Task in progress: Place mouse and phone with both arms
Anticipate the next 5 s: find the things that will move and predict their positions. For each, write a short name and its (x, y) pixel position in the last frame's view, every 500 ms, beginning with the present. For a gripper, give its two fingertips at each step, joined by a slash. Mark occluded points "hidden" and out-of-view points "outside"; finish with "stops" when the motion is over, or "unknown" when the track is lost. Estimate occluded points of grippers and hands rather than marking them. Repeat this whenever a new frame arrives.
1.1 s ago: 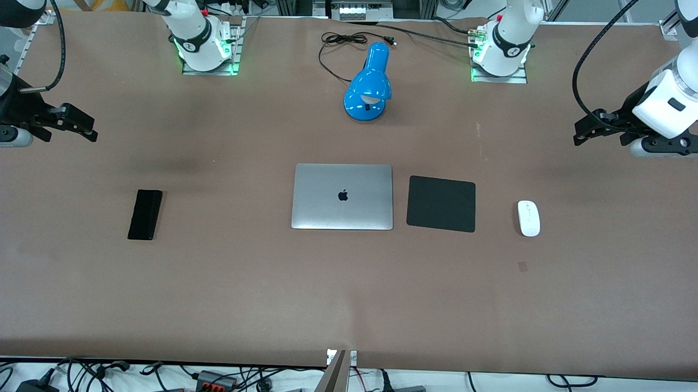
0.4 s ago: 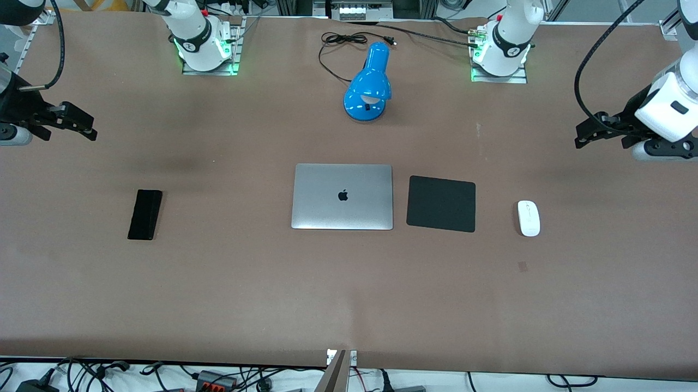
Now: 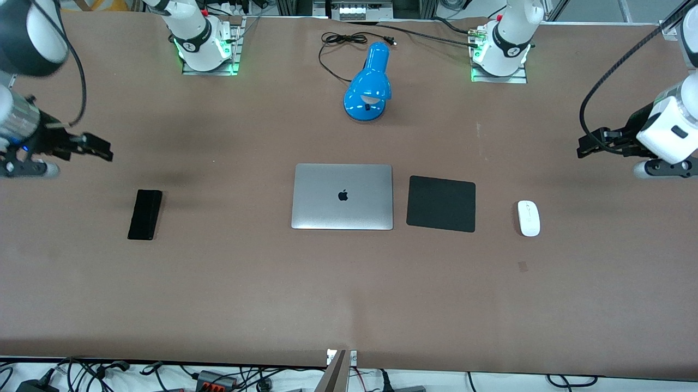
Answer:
black phone: (145, 215) (145, 215) (145, 215) (145, 215) (145, 215) (145, 215) (145, 215) (144, 215) (155, 217) (190, 215) (231, 208)
white computer mouse: (529, 218) (529, 218) (529, 218) (529, 218) (529, 218) (530, 219) (553, 220) (573, 197) (514, 194) (470, 203) (453, 207)
robot's left gripper: (579, 154)/(620, 153) (559, 189)/(596, 187) (533, 222)/(565, 222) (516, 220)/(545, 221) (513, 220)/(540, 222) (518, 222)/(536, 223) (540, 226)/(560, 228) (569, 198)/(594, 202) (496, 193)/(519, 196) (453, 204)/(473, 206) (442, 208)/(459, 210)
robot's right gripper: (70, 157)/(109, 157) (101, 190)/(133, 192) (116, 205)/(145, 208) (126, 210)/(154, 213) (131, 210)/(158, 213) (130, 211)/(157, 214) (130, 210)/(156, 214) (132, 211)/(154, 214) (137, 215)/(161, 217) (182, 213)/(206, 215) (219, 206)/(242, 207)

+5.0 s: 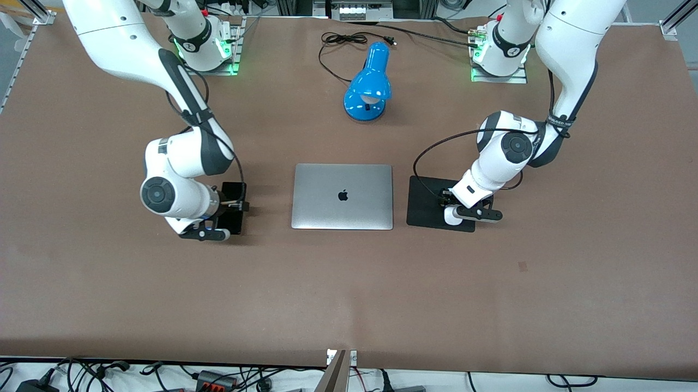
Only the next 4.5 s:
black phone: (231, 208) (255, 208) (269, 205) stops
robot's left gripper: (442, 208)/(459, 210) (440, 210)/(457, 212) (437, 211)/(464, 215) (463, 208)/(494, 210) (521, 187)/(561, 195) (564, 183)/(608, 190) (577, 178)/(620, 179) (581, 156)/(624, 155) (582, 146)/(625, 145) (582, 146)/(625, 145)
robot's right gripper: (219, 206)/(242, 207) (242, 206)/(265, 207) (257, 203)/(279, 203) (254, 203)/(280, 202) (245, 211)/(275, 210) (186, 220)/(221, 221) (109, 222)/(148, 223) (40, 211)/(84, 210) (34, 191)/(78, 190) (47, 151)/(90, 149)

